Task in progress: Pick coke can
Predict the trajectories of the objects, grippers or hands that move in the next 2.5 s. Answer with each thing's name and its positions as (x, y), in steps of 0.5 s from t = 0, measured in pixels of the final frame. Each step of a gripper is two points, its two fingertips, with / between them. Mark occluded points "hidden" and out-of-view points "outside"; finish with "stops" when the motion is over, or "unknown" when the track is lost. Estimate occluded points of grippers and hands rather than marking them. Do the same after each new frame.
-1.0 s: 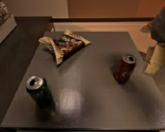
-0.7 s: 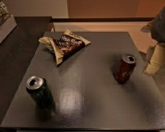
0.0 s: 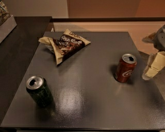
red Coke can: (125, 69) (125, 69) (125, 69) (125, 69) (125, 67) (124, 64)
robot gripper: (143, 40)/(144, 78) (139, 43)/(141, 78) (134, 46)/(137, 79) (128, 51)/(132, 79) (125, 52)/(127, 75) (124, 52)/(123, 69)

